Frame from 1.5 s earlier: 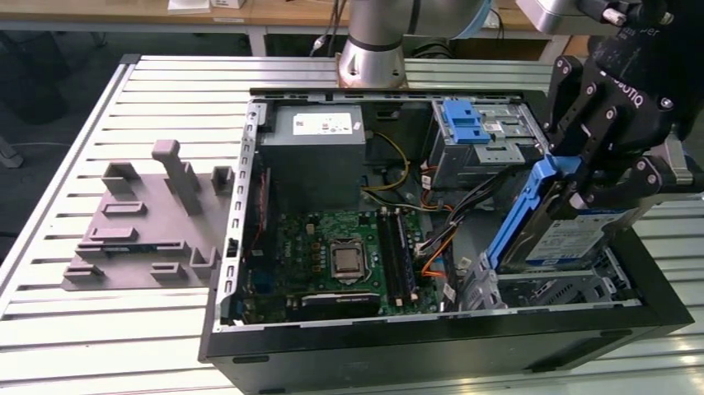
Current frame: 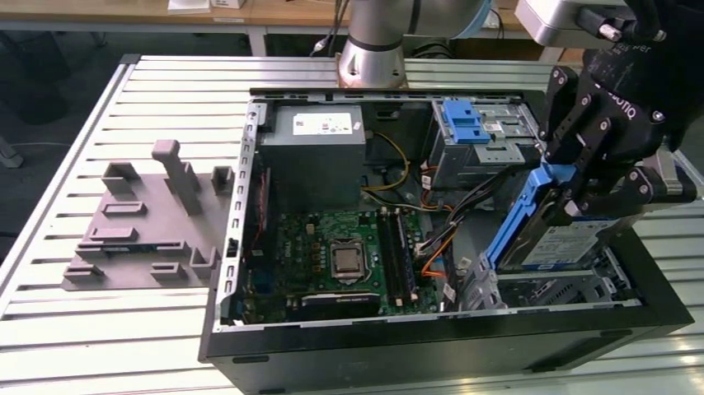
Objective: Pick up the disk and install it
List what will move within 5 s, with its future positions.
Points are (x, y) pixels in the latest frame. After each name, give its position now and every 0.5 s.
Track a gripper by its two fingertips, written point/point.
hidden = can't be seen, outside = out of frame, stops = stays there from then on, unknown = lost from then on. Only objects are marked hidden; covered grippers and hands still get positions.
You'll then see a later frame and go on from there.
hard disk in blue caddy: (557, 227) (554, 230) (552, 232) (550, 235) (545, 242) (540, 252) (534, 262) (528, 273) (525, 279) stops
gripper: (540, 193)/(552, 218) (538, 197)/(550, 221) (537, 200)/(549, 224) (537, 202)/(549, 227) (538, 205)/(550, 229) (538, 207)/(549, 231) (536, 206)/(551, 236) (533, 210)/(547, 240) (533, 222)/(540, 237) (533, 233)/(534, 234) (533, 234)/(533, 234)

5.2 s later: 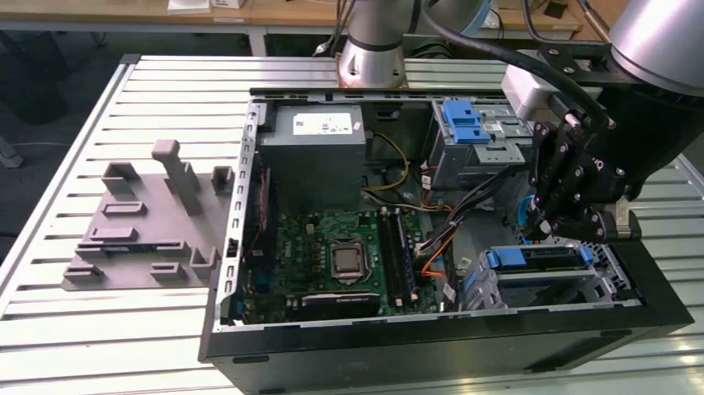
gripper: (533, 234)/(533, 234) (533, 234)/(533, 234) (533, 234)/(533, 234) (540, 233)/(540, 234) (554, 233)/(554, 233) (570, 231)/(570, 232) (584, 230)/(584, 230) (584, 226)/(584, 227) (584, 220)/(584, 221) (585, 215)/(585, 215) (584, 214)/(585, 214)

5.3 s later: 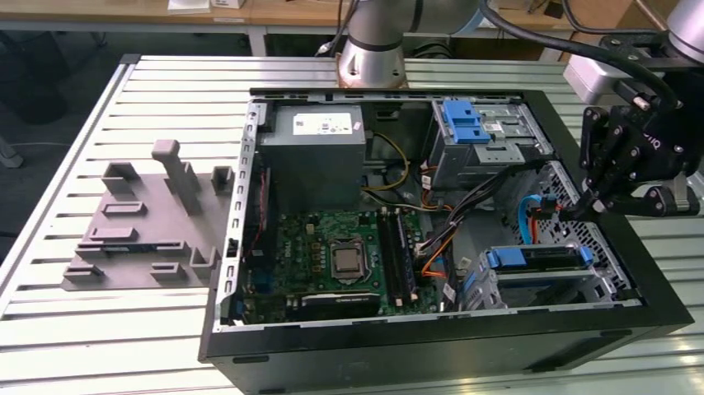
gripper: (584, 214)/(585, 214) (582, 214)/(582, 214) (581, 214)/(581, 214) (579, 211)/(582, 217) (576, 206)/(582, 218) (573, 201)/(579, 212) (569, 198)/(579, 215) (566, 199)/(575, 216) (564, 202)/(573, 218) (565, 204)/(572, 217) (567, 208)/(570, 213)

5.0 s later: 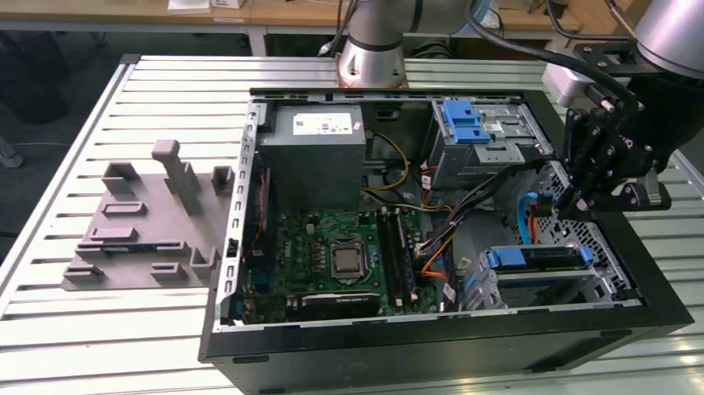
red power cable with black connector: (546, 217) (545, 218) (545, 220) (546, 224) (545, 228) (544, 230) (544, 232) stops
gripper: (567, 208)/(570, 213) (567, 209)/(570, 214) (565, 213)/(568, 217) (566, 220)/(569, 225) (563, 228)/(566, 233) (563, 232)/(565, 237) (562, 235)/(565, 240) (561, 237)/(564, 242) (561, 240)/(563, 245) stops

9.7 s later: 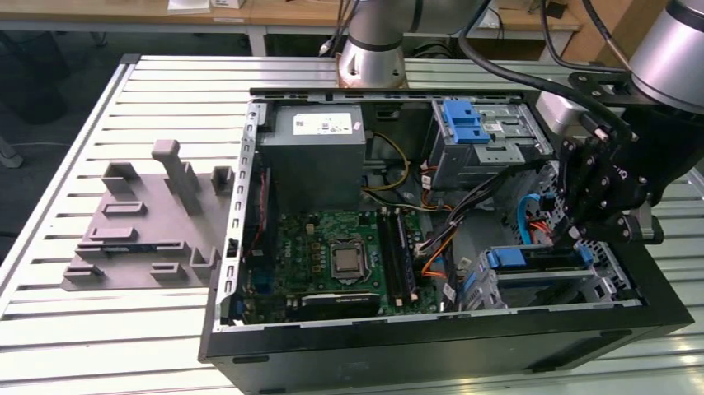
gripper: (562, 240)/(563, 241) (560, 240)/(560, 241) (558, 239)/(558, 239) (559, 232)/(560, 233) (556, 228)/(556, 229) (557, 221)/(557, 222) (556, 216)/(557, 217) (554, 210)/(555, 210) (553, 201)/(553, 201) (551, 196)/(551, 196) (548, 190)/(548, 191)

